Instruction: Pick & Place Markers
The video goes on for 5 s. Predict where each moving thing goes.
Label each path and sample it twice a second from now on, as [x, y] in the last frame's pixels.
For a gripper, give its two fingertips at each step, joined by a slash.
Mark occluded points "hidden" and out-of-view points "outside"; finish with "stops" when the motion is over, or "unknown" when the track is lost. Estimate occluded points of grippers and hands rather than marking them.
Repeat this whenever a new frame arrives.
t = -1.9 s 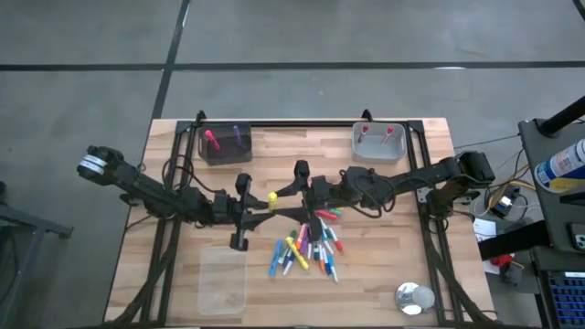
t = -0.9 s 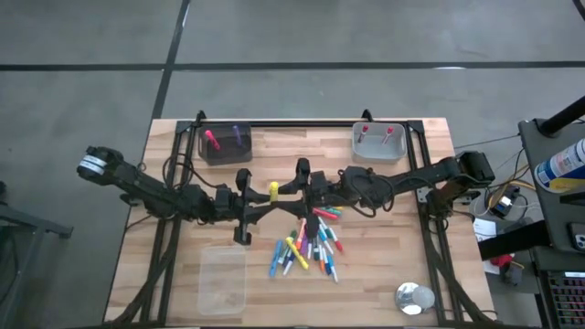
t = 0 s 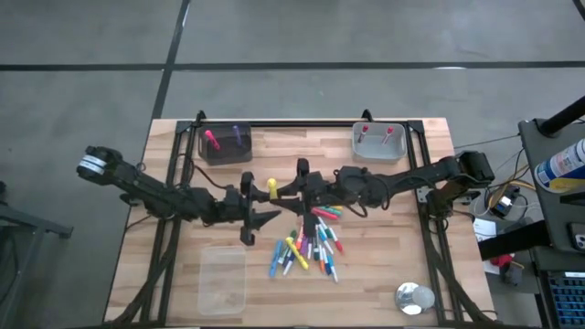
yellow highlighter: [272, 191] [273, 197] [275, 203] [277, 207] [277, 208] [277, 208] [277, 208] [277, 208] [276, 207] [274, 206] [270, 203]
robot's left gripper: [281, 197]/[281, 211] [269, 200]/[269, 213] [252, 193]/[253, 206] [254, 188]/[254, 202] [266, 193]/[267, 207] [271, 194]/[272, 208] [272, 195]/[273, 208] [272, 198]/[272, 208] stops
robot's right gripper: [270, 200]/[270, 195] [273, 206]/[273, 201] [278, 211]/[278, 207] stops

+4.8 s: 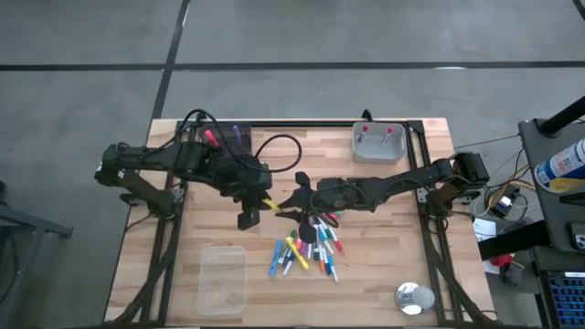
yellow highlighter: [273, 206] [265, 199] [258, 193] [249, 183] [235, 160] [228, 145] [226, 137] [226, 132] [224, 134] [226, 137] [226, 141]
robot's left gripper: [270, 199]/[270, 206] [270, 200]/[270, 205] [259, 197]/[260, 202] [249, 176]/[251, 180] [239, 158]/[241, 162] [225, 135]/[228, 137] [221, 127]/[224, 128] [220, 123]/[224, 124] [220, 125]/[224, 126] [219, 130]/[223, 131] [222, 133]/[225, 134]

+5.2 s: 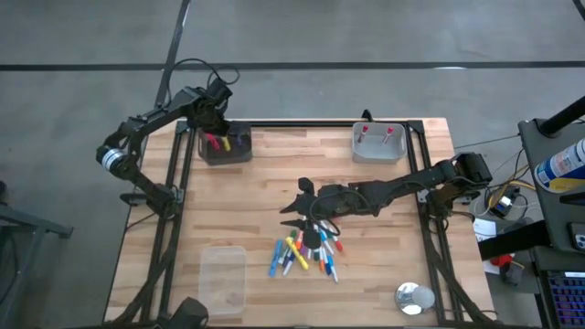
robot's left gripper: [221, 134]/[224, 135] [223, 137]/[226, 138] [223, 133]/[226, 134] [223, 135]/[226, 135] [223, 135]/[226, 135] [222, 135]/[227, 136] [221, 135]/[227, 136] [222, 131]/[228, 132] [218, 128]/[224, 130] [218, 134]/[224, 137] [231, 143]/[236, 146]

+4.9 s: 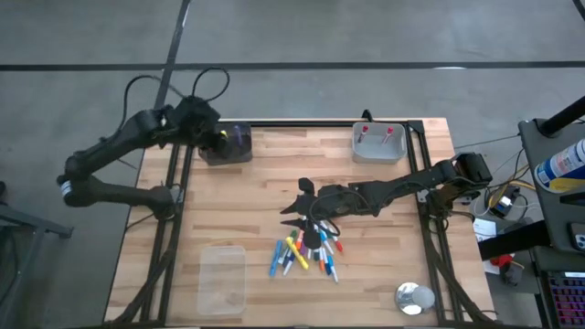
yellow highlighter: [297, 253] [297, 253] [297, 253] [297, 253] [297, 253] [297, 253] [297, 253] [297, 253] [300, 252] [303, 251] [301, 242]
robot's left gripper: [226, 140]/[232, 143] [248, 164]/[251, 169] [263, 189]/[263, 196] [266, 204]/[264, 211] [271, 213]/[268, 220] [283, 225]/[280, 232] [292, 232]/[289, 239] [292, 238]/[288, 245] [291, 240]/[288, 246] [291, 243]/[289, 246] [291, 238]/[290, 242]
robot's right gripper: [281, 222]/[281, 214] [282, 222]/[282, 214] [286, 222]/[286, 216] [291, 233]/[292, 228] [306, 253]/[306, 248] [317, 258]/[318, 253] [323, 259]/[325, 254] [323, 258]/[324, 253] [322, 257]/[324, 253] [322, 256]/[323, 251] [320, 252]/[322, 248]

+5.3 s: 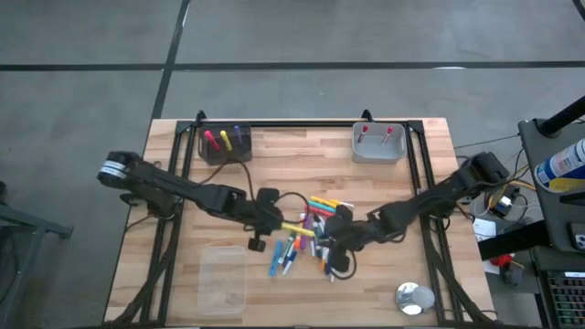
yellow highlighter: [297, 229] [292, 203] [290, 192] [287, 197] [286, 198] [286, 198] [291, 201] [292, 200] [290, 201] [287, 202] [285, 204]
robot's left gripper: [281, 223]/[280, 227] [275, 202]/[275, 207] [274, 194]/[274, 199] [276, 201]/[275, 206] [274, 201]/[272, 206] [281, 204]/[280, 210] [285, 206]/[283, 211] [287, 205]/[285, 210] [288, 203]/[286, 208] [286, 201]/[284, 213] [265, 197]/[264, 208]
robot's right gripper: [319, 244]/[319, 239] [309, 231]/[310, 225] [298, 214]/[300, 207] [294, 212]/[296, 195] [297, 207]/[297, 189] [286, 210]/[286, 192] [285, 210]/[285, 193] [284, 206]/[283, 195] [283, 205]/[283, 199] [281, 209]/[281, 203] [282, 212]/[281, 208]

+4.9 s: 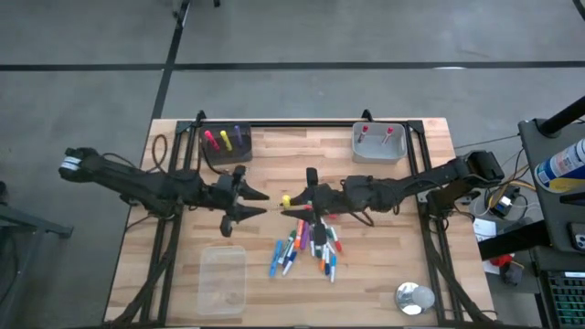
yellow highlighter: [285, 203] [285, 208] [285, 213] [285, 218] [285, 218] [284, 218] [284, 218] [284, 217] [284, 216] [257, 222] [224, 230]
robot's left gripper: [269, 198]/[267, 210] [263, 189]/[263, 199] [273, 194]/[275, 204] [277, 202]/[280, 215] [277, 199]/[280, 213] [276, 204]/[278, 217] stops
robot's right gripper: [281, 211]/[281, 207] [287, 216]/[287, 212] [288, 220]/[288, 216] [285, 223]/[285, 219] [284, 225]/[284, 220] [282, 222]/[282, 218] [281, 223]/[281, 218] [281, 222]/[281, 218] [281, 222]/[281, 218] [279, 221]/[279, 214] [282, 224]/[283, 213]

